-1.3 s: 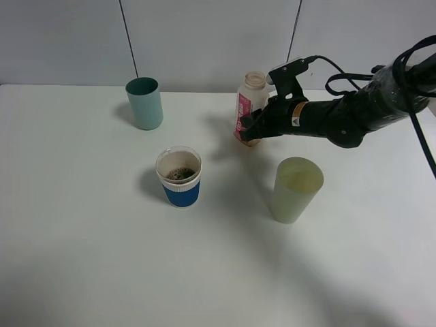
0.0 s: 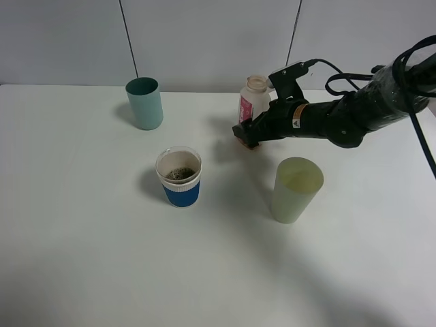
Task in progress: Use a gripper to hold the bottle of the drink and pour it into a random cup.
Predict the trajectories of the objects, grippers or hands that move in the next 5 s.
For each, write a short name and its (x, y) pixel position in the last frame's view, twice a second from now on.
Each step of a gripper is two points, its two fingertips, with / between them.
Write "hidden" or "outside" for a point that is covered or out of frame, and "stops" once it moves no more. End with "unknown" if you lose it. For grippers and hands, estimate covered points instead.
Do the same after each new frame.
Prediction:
black robot gripper: (235, 133)/(243, 121) (243, 107)/(247, 96) (279, 72)/(278, 61) (328, 40)/(324, 29) outside outside outside outside outside outside outside

